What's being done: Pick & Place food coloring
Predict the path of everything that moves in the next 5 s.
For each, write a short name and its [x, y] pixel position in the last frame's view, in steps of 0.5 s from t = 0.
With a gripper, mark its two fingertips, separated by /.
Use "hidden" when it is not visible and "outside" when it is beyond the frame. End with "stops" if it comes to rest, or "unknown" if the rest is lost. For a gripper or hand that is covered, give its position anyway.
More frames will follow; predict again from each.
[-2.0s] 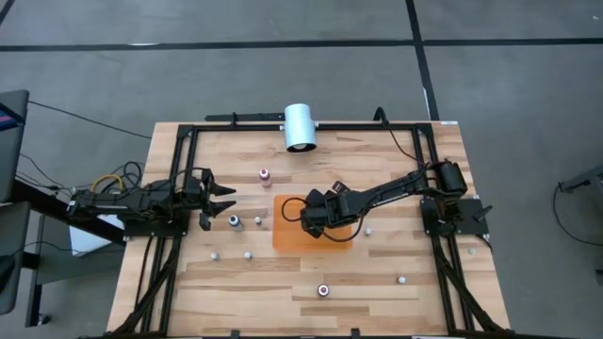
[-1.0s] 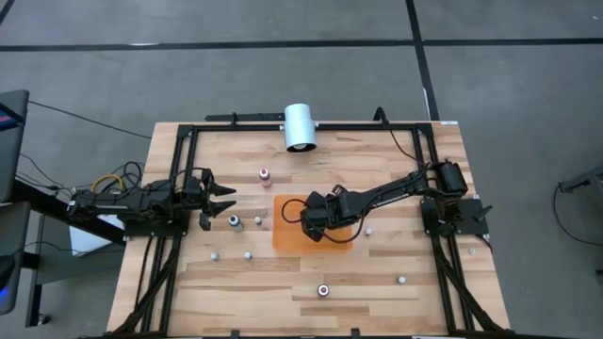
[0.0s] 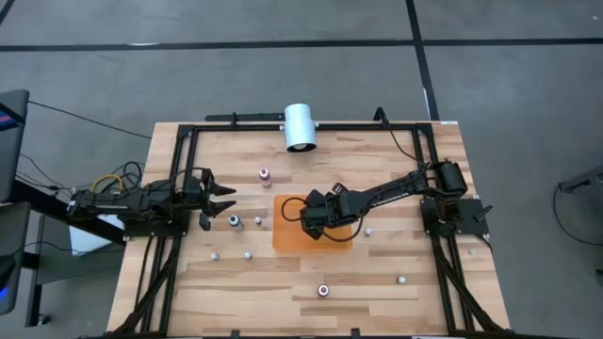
robot's right gripper: [316, 211]/[322, 204] [315, 213]/[321, 205] [314, 214]/[322, 203] [312, 213]/[321, 201] [314, 198]/[324, 186] [324, 211]/[333, 197] [315, 230]/[324, 215] [303, 229]/[311, 214] [307, 227]/[315, 214] [313, 226]/[321, 214] [313, 220]/[322, 208]

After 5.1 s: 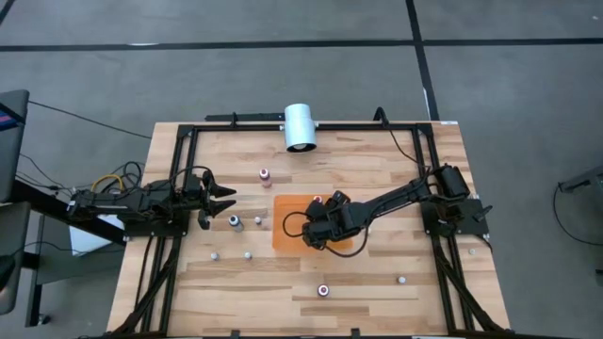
robot's left gripper: [237, 193]/[236, 202] [237, 193]/[236, 202] [237, 193]/[236, 202] [237, 192]/[236, 200] [235, 187]/[235, 195] [235, 183]/[236, 191] [239, 180]/[241, 187] [252, 176]/[256, 185] [262, 173]/[266, 181] [260, 172]/[265, 180] [264, 177]/[268, 184]
robot's right gripper: [313, 220]/[322, 208] [315, 224]/[323, 212] [323, 224]/[331, 210] [354, 228]/[364, 215] [371, 227]/[382, 216] [366, 197]/[375, 185] [371, 179]/[378, 166] [371, 181]/[377, 168] stops

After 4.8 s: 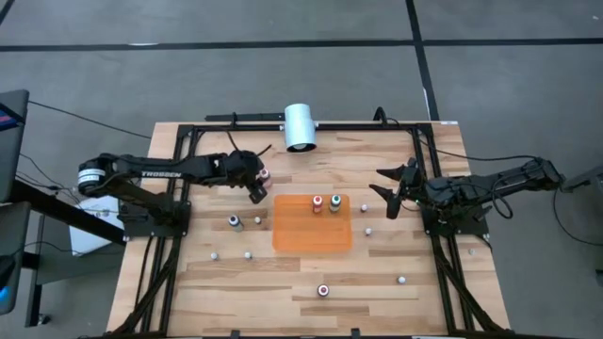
robot's left gripper: [260, 174]/[265, 182] [265, 179]/[269, 186] [266, 177]/[271, 185] [267, 177]/[272, 185] [267, 177]/[272, 185] [265, 173]/[271, 181] [267, 173]/[273, 183] [271, 172]/[276, 182] [268, 167]/[275, 177] [275, 172]/[281, 182] [275, 174]/[281, 184]

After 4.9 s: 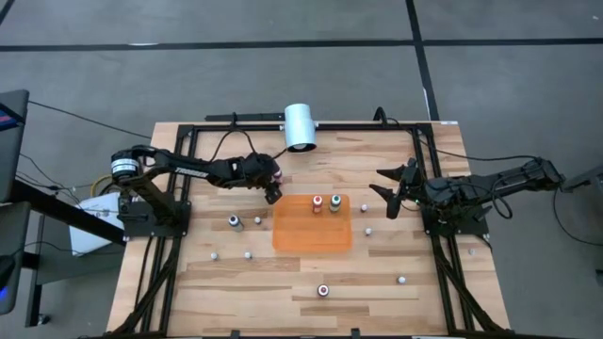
pink food coloring bottle: [277, 177] [277, 177] [278, 176] [278, 176] [275, 168] [278, 173] [288, 186] [301, 199] hidden hidden hidden
robot's left gripper: [275, 174]/[281, 184] [277, 172]/[282, 180] [278, 172]/[282, 179] [278, 172]/[283, 178] [277, 165]/[282, 171] [276, 171]/[281, 176] [284, 177]/[289, 184] [302, 193]/[307, 200] [301, 192]/[308, 198] [303, 200]/[310, 206] [304, 197]/[311, 202]

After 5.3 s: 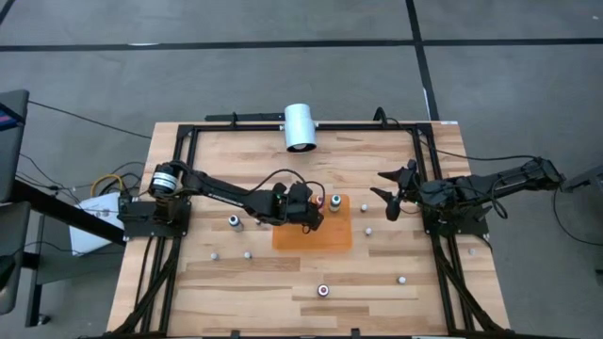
robot's left gripper: [305, 198]/[311, 204] [306, 201]/[312, 206] [309, 202]/[315, 207] [313, 203]/[320, 209] [312, 202]/[320, 210] [311, 198]/[319, 207] [311, 196]/[319, 204] [313, 197]/[321, 206] [303, 192]/[311, 201] [306, 193]/[314, 202] [294, 186]/[302, 196]

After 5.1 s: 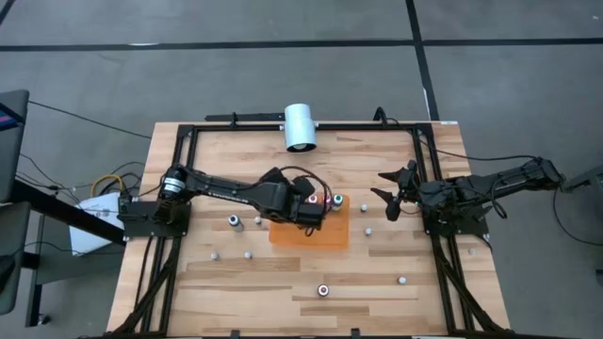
robot's left gripper: [287, 187]/[294, 197] [266, 191]/[275, 201] [242, 193]/[252, 201] [219, 204]/[229, 210] [218, 203]/[228, 209] [218, 202]/[228, 207] [221, 203]/[232, 207] [222, 210]/[234, 214] [223, 208]/[235, 213] [222, 209]/[235, 214] [219, 213]/[237, 219]
robot's right gripper: [371, 188]/[378, 175] [371, 188]/[378, 175] [371, 188]/[378, 175] [371, 188]/[378, 175] [372, 189]/[378, 175] [385, 197]/[387, 182] [387, 205]/[387, 192] stops

